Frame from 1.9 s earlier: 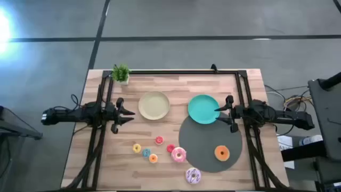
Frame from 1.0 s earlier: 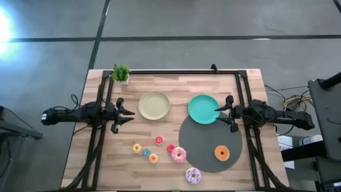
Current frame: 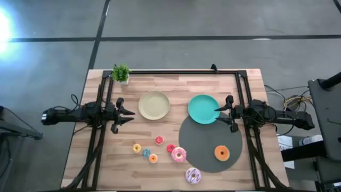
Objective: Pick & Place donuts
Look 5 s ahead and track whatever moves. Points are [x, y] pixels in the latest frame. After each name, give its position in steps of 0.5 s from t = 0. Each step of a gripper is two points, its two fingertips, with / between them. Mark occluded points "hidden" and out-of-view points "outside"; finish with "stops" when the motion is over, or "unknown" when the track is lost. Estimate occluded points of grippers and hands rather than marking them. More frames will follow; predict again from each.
robot's right gripper: [215, 118]/[214, 111] [215, 118]/[214, 111] [216, 118]/[214, 111] [217, 112]/[215, 112] [218, 131]/[220, 129] [223, 149]/[226, 144] [224, 152]/[226, 146] [228, 163]/[227, 157] [222, 163]/[222, 157] [220, 164]/[219, 155] [220, 163]/[220, 154]

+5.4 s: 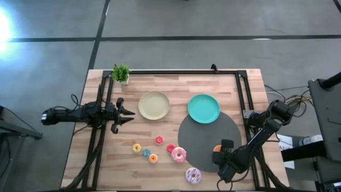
chocolate donut with orange underside: [221, 153] [220, 153] [217, 134] [209, 117] [199, 109] [189, 103] [184, 97] [184, 94] [186, 92] stops
robot's left gripper: [136, 116]/[135, 119] [136, 116]/[135, 119] [136, 116]/[135, 119] [136, 116]/[135, 119] [109, 94]/[106, 96] [139, 104]/[138, 104] [162, 101]/[160, 101] [168, 85]/[166, 84] [175, 88]/[173, 88] [180, 89]/[176, 88] [185, 90]/[181, 89]
robot's right gripper: [220, 162]/[221, 154] [220, 160]/[221, 158] [215, 129]/[215, 129] [212, 117]/[212, 117] [200, 108]/[200, 108] [189, 103]/[189, 103] [184, 97]/[184, 97] [186, 95]/[186, 95] [189, 92]/[189, 92] stops

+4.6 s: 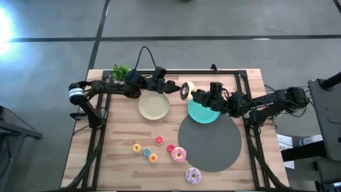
chocolate donut with orange underside: [187, 91] [188, 91] [187, 91] [189, 91] [189, 91] [189, 91] [189, 92] [188, 94] [190, 97] [192, 99] [198, 106]
robot's left gripper: [180, 88]/[176, 87] [185, 90]/[181, 88] [183, 88]/[179, 87] [183, 87]/[178, 86] [185, 88]/[181, 88] [186, 87]/[181, 87] [187, 86]/[181, 86] [188, 91]/[183, 92] [188, 93]/[187, 93] [191, 98]/[191, 98] [197, 105]/[197, 105]
robot's right gripper: [190, 92]/[190, 92] [190, 92]/[190, 92] [191, 92]/[191, 92] [191, 92]/[191, 92] [191, 92]/[191, 92] [191, 92]/[191, 92] [190, 93]/[190, 93] [190, 92]/[190, 92] [189, 93]/[189, 92] [208, 96]/[210, 95] [209, 98]/[213, 97]

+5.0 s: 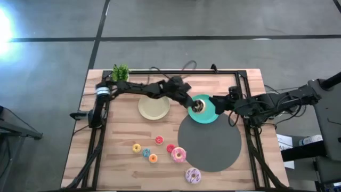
large pink donut: [179, 155] [179, 155] [179, 155] [179, 155] [179, 155] [179, 155] [179, 155] [179, 155] hidden hidden [210, 103]
robot's left gripper: [197, 105]/[197, 105] [194, 108]/[195, 108] [190, 103]/[193, 106] [187, 99]/[189, 105] [164, 108]/[165, 113] [152, 114]/[153, 119] stops
robot's right gripper: [209, 98]/[213, 97] [214, 94]/[219, 92] [213, 97]/[218, 94] [211, 104]/[215, 100] [200, 140]/[202, 135] [186, 157]/[188, 151] [180, 154]/[182, 148] [179, 155]/[181, 147] [179, 153]/[181, 146] [181, 149]/[181, 149] [213, 105]/[213, 104]

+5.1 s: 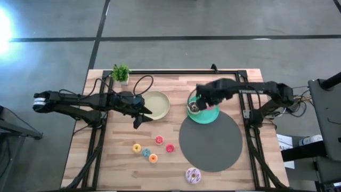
large purple striped donut: [193, 175] [193, 175] [193, 175] [193, 175] [193, 175] hidden hidden hidden hidden hidden [206, 113]
robot's right gripper: [211, 103]/[211, 103] [208, 99]/[209, 99] [207, 98]/[213, 96] [204, 99]/[210, 93] [193, 148]/[191, 140] [192, 174]/[192, 165] [193, 176]/[194, 168] [195, 172]/[196, 169] [216, 130]/[217, 130] [212, 111]/[212, 111] [206, 113]/[209, 112]

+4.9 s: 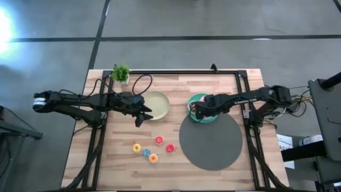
small yellow donut: [137, 148] [137, 148] [137, 148] [137, 148] [137, 149] [137, 146] [143, 118] [146, 107] [149, 102] [150, 103] [152, 101]
robot's left gripper: [151, 111]/[153, 116] [151, 111]/[153, 116] [140, 124]/[140, 130] [134, 138]/[134, 144] [135, 142]/[136, 149] [137, 144]/[137, 146] [144, 119]/[144, 119] [146, 105]/[146, 105] [147, 99]/[149, 102] [148, 100]/[150, 104] [151, 98]/[153, 102]
robot's right gripper: [208, 112]/[209, 112] [210, 111]/[216, 108] [201, 124]/[205, 116] [200, 131]/[204, 124] [200, 130]/[204, 124] [200, 130]/[204, 124] [201, 126]/[207, 120] [201, 124]/[207, 119] [202, 124]/[208, 118] [172, 116]/[176, 112] [159, 106]/[159, 106]

